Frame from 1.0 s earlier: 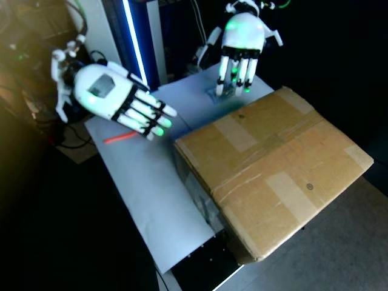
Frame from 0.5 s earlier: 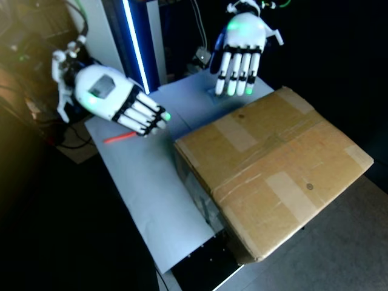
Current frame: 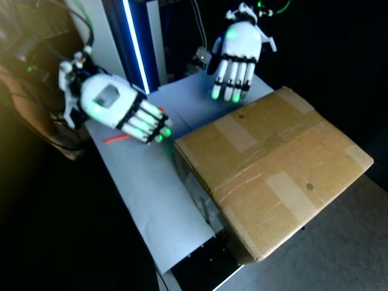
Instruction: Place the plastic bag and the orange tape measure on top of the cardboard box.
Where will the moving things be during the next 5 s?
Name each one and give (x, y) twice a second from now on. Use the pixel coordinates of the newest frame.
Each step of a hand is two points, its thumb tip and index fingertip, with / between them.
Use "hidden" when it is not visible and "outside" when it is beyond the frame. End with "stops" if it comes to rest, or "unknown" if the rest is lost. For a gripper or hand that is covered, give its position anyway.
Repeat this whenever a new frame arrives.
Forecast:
orange tape measure: (150, 120) (150, 121) (151, 122) (151, 121) (150, 120) (154, 111) (159, 101) (178, 108) (200, 119) (223, 129) (242, 137)
small plastic bag: (222, 93) (223, 94) (225, 94) (231, 94) (236, 92) (241, 82) (248, 71) (263, 69) (281, 70) (299, 70) (309, 90)
left robot hand: (143, 103)/(170, 124) (144, 107)/(170, 127) (144, 112)/(169, 129) (144, 113)/(168, 130) (144, 112)/(166, 129) (148, 102)/(170, 118) (153, 92)/(176, 108) (171, 96)/(197, 113) (194, 104)/(222, 121) (217, 112)/(247, 128) (237, 119)/(269, 138)
right robot hand: (209, 73)/(215, 98) (210, 80)/(216, 102) (212, 87)/(218, 107) (220, 91)/(221, 107) (226, 90)/(225, 104) (231, 80)/(229, 93) (237, 69)/(234, 84) (249, 69)/(250, 84) (264, 72)/(268, 86) (279, 75)/(286, 88) (291, 95)/(299, 108)

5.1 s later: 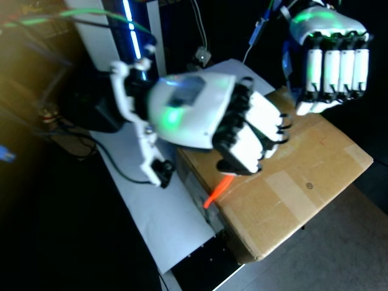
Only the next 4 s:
orange tape measure: (246, 139) (255, 145) (256, 147) (252, 147) (246, 146) (240, 146) (231, 133) stops
small plastic bag: (311, 95) (312, 111) (314, 123) (314, 128) (314, 129) stops
left robot hand: (241, 120)/(273, 140) (250, 126)/(281, 146) (249, 126)/(284, 147) (248, 122)/(287, 144) (247, 115)/(291, 139) (246, 109)/(294, 134) (232, 92)/(304, 95) (197, 76)/(270, 62) (161, 62)/(194, 0)
right robot hand: (293, 99)/(301, 113) (291, 109)/(298, 128) (283, 105)/(298, 143) (278, 97)/(301, 147) (277, 92)/(303, 143) (276, 87)/(305, 138) (285, 87)/(309, 122) (289, 75)/(339, 68) (321, 24)/(373, 0)

